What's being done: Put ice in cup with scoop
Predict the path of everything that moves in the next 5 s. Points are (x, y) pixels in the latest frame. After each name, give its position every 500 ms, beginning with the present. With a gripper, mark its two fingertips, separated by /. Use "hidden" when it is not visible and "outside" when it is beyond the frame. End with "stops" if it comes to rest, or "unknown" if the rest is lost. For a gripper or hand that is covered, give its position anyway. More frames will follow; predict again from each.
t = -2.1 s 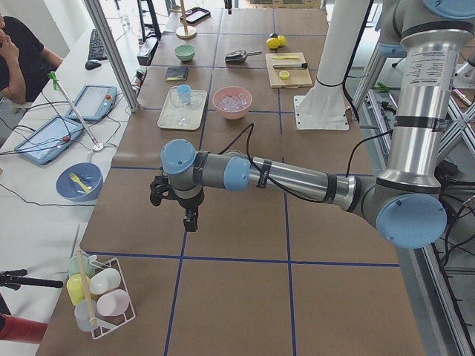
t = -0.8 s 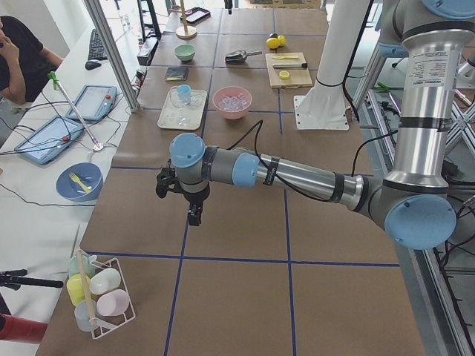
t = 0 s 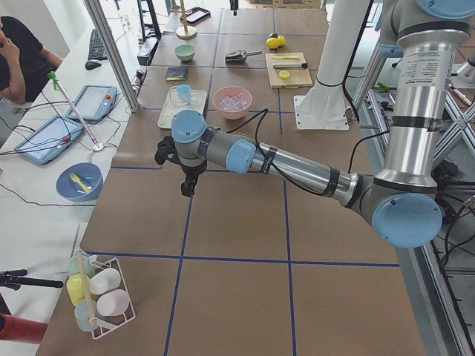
robot's left gripper: (190, 194)/(200, 172) (196, 176)/(210, 158) (210, 149)/(229, 139) (221, 128)/(239, 123) (223, 125)/(241, 121) stops
robot's right gripper: (235, 16)/(232, 11) (237, 17)/(234, 12) (237, 23)/(234, 18) (241, 39)/(239, 34) (248, 47)/(247, 43) (255, 56)/(254, 49) (257, 60)/(256, 53) (255, 59)/(255, 56) (256, 57)/(255, 55) (258, 57)/(257, 55) (259, 63)/(257, 62)

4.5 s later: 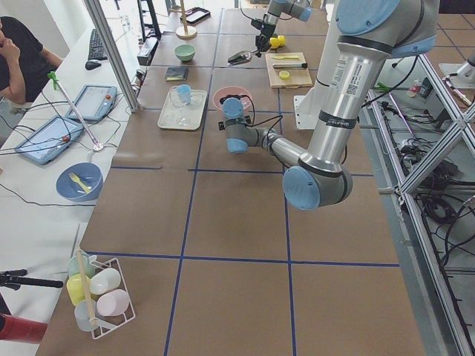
metal scoop: (241, 58) (241, 63) (241, 68) (241, 71) (242, 74) (241, 76) (239, 77) (238, 78) (236, 81) (236, 84) (237, 87)
robot's right gripper: (259, 57)/(257, 56) (259, 63)/(257, 62) (256, 67)/(254, 66) (256, 64)/(253, 62) (256, 58)/(253, 57) (253, 58)/(249, 56) (251, 57)/(247, 55) (249, 59)/(245, 57) (247, 63)/(243, 61) (246, 66)/(243, 65) (246, 71)/(243, 70)

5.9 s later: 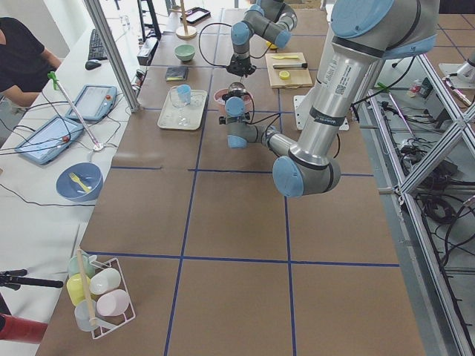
robot's right gripper: (247, 76)/(244, 75) (247, 78)/(243, 77) (247, 78)/(243, 77) (246, 82)/(242, 81) (245, 83)/(241, 82) stops

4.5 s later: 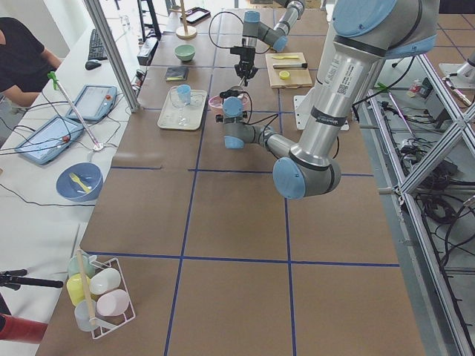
metal scoop: (235, 93) (236, 92) (236, 90) (224, 84) (212, 77) (204, 73) (199, 71) (196, 69) (198, 69) stops
robot's left gripper: (223, 120)/(240, 118) (224, 123)/(242, 121) (224, 123)/(241, 121) (220, 124)/(237, 121) (214, 131)/(232, 128) (212, 134)/(230, 131) stops
robot's right gripper: (246, 86)/(243, 85) (247, 85)/(244, 85) (247, 85)/(244, 85) (246, 82)/(243, 82) (233, 74)/(230, 73) (219, 70)/(217, 69) (214, 69)/(213, 68) (214, 64)/(213, 63) (217, 61)/(216, 60) stops

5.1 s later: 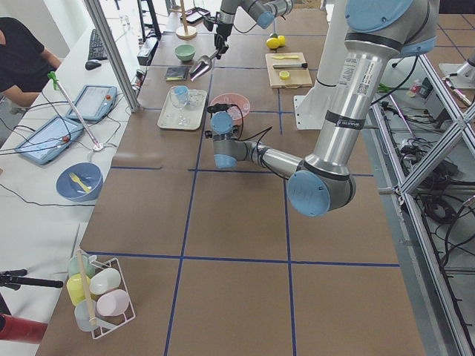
metal scoop: (202, 67) (205, 60) (209, 53) (213, 46) (221, 39) (228, 42) (233, 48) (238, 53) (239, 55) stops
robot's left gripper: (212, 135)/(231, 132) (213, 135)/(231, 132) (213, 134)/(231, 131) (210, 136)/(228, 133) (202, 146)/(221, 142) (201, 158)/(220, 152) (202, 168)/(220, 159) (200, 173)/(217, 162) (199, 173)/(216, 163) (194, 178)/(211, 167) (181, 195)/(197, 180)
robot's right gripper: (219, 59)/(217, 57) (219, 57)/(218, 55) (224, 49)/(223, 47) (230, 42)/(230, 41) (238, 37)/(238, 35) (243, 43)/(243, 41) (248, 52)/(248, 51) (252, 57)/(252, 56) (254, 60)/(254, 55) (256, 60)/(257, 53) (253, 54)/(253, 47)

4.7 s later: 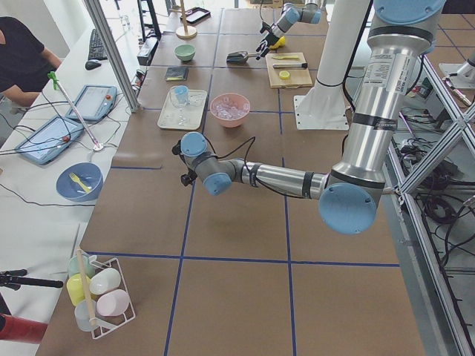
robot's left gripper: (191, 182)/(208, 170) (176, 202)/(191, 186) (163, 229)/(175, 207) (166, 241)/(173, 215) (171, 234)/(175, 208) (179, 238)/(181, 212) (202, 239)/(200, 214) (205, 249)/(203, 223) (201, 251)/(201, 225) (201, 254)/(204, 228) (211, 258)/(215, 232)
robot's right gripper: (257, 59)/(257, 52) (251, 51)/(251, 43) (244, 39)/(243, 31) (236, 23)/(233, 15) (227, 4)/outside (228, 8)/(225, 3) stops

